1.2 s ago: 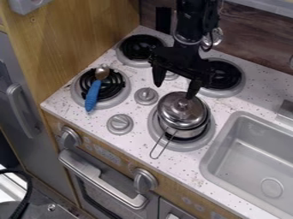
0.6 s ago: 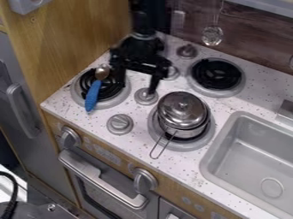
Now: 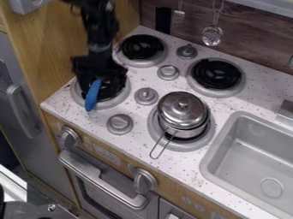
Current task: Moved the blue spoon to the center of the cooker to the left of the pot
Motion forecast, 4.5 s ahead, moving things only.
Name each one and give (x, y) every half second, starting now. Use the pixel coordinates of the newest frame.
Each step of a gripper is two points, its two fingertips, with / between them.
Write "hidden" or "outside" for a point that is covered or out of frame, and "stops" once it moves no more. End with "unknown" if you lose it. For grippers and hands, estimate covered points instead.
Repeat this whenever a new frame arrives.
blue-handled spoon: (96, 88) (96, 88) (96, 88) (96, 87) (136, 82) (185, 75) (196, 64) (184, 56) (176, 69) (172, 82)
small steel pot with wire handle: (181, 121) (181, 121) (181, 121) (181, 121) (182, 121) (182, 121) (182, 121) (182, 121) (185, 126) (187, 131)
steel pot lid: (182, 109) (182, 109) (182, 109) (182, 109) (185, 110) (188, 111) (189, 112) (189, 112) (191, 117) (193, 122)
black robot gripper: (84, 91)/(114, 95) (80, 96)/(107, 101) (78, 101)/(104, 106) (82, 104)/(100, 107) (120, 98)/(136, 101) (166, 90)/(181, 94) (175, 81)/(189, 88) (165, 75)/(178, 81) (156, 83)/(175, 91) (150, 92)/(175, 102)

